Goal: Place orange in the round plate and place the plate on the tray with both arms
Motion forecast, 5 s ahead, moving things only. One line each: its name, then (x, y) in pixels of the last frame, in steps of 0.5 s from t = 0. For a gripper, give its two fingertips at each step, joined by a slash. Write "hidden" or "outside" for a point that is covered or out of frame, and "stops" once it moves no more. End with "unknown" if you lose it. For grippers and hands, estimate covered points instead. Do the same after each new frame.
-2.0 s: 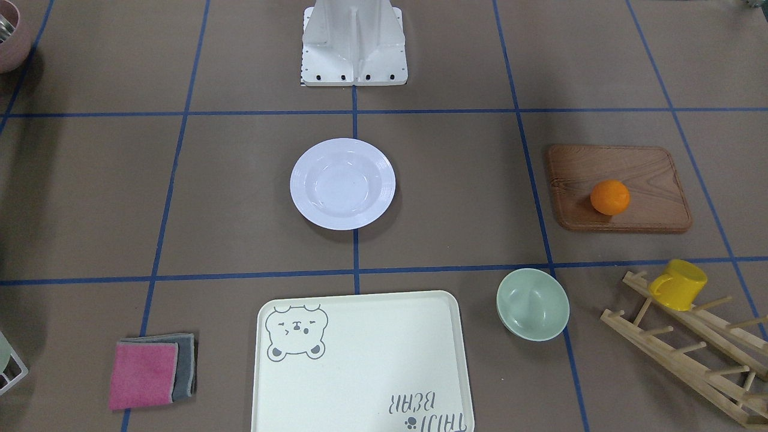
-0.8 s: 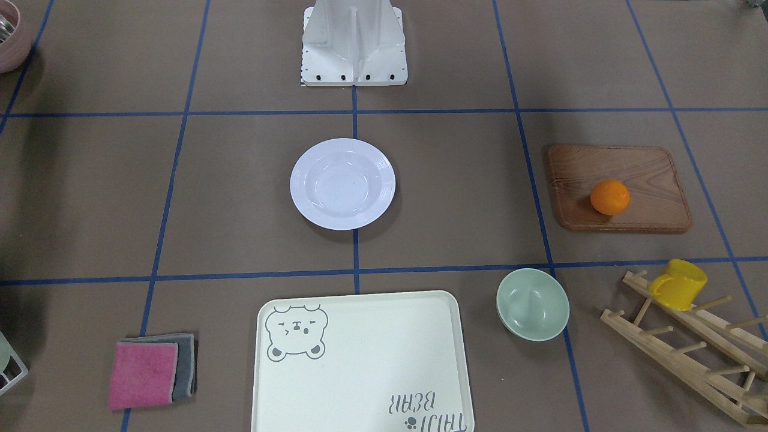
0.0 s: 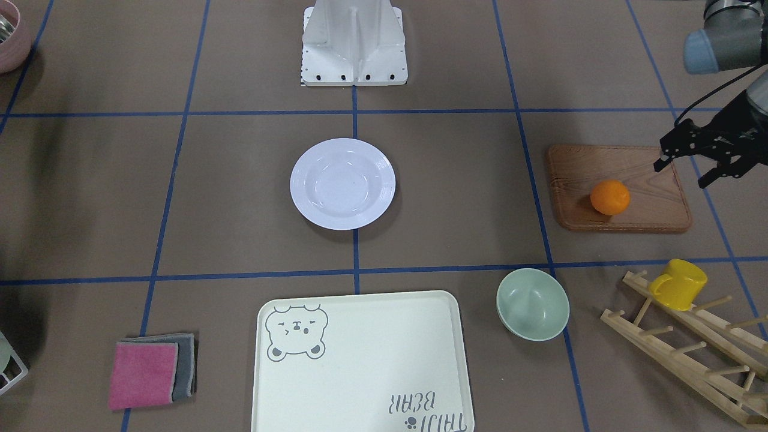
orange: (610, 197) (610, 197) (601, 194) (587, 190) (573, 186) (480, 176) (409, 178) (367, 187) (341, 192) stops
robot's left gripper: (699, 184)/(658, 170) (639, 195)/(599, 183) (632, 207)/(593, 195) (628, 210)/(591, 198) (599, 198)/(566, 188) (500, 189)/(463, 184) (388, 184)/(352, 186) (362, 200)/(328, 201) (369, 191)/(327, 189) (486, 178)/(439, 170) (668, 180)/(614, 166)
robot's right gripper: outside outside outside outside outside (9, 187)/outside (47, 182)/(13, 189) (58, 179)/(25, 186) (61, 176)/(30, 183) (96, 167)/(75, 172) (179, 158)/(163, 161)

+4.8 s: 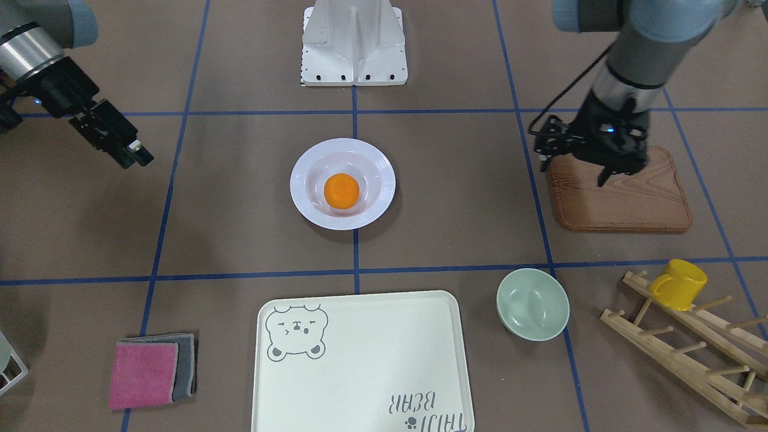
orange: (342, 191) (342, 190) (342, 190) (342, 190) (343, 191) (347, 196) (351, 202) (354, 221) (357, 241) (362, 313) (366, 394)
white round plate: (342, 184) (342, 184) (342, 184) (342, 184) (343, 185) (346, 189) (349, 194) (349, 209) (348, 225) (352, 292) (358, 367)
robot's left gripper: (594, 183)/(542, 171) outside/(722, 163) outside outside stops
robot's right gripper: (146, 163)/(129, 166) (221, 143)/(206, 147) (261, 125)/(249, 130) (297, 131)/(287, 134) (322, 138)/(309, 139) (329, 163)/(316, 160) (327, 175)/(319, 172) (323, 173)/(321, 172) (318, 187)/(318, 187) (327, 275)/(327, 274) (337, 324)/(336, 321)

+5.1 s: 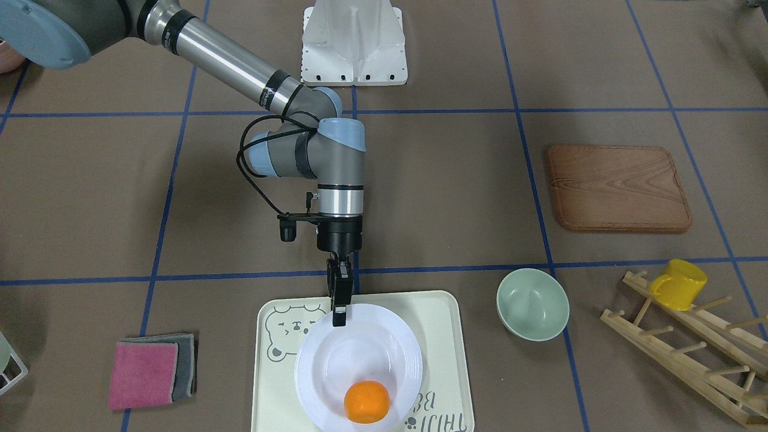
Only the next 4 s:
orange: (367, 401) (355, 368) (346, 345) (344, 349) (340, 352) (337, 356) stops
robot's right gripper: (338, 323)/(336, 319) (332, 268)/(306, 255) (260, 248)/(216, 234) (118, 252)/(61, 248) outside outside outside stops

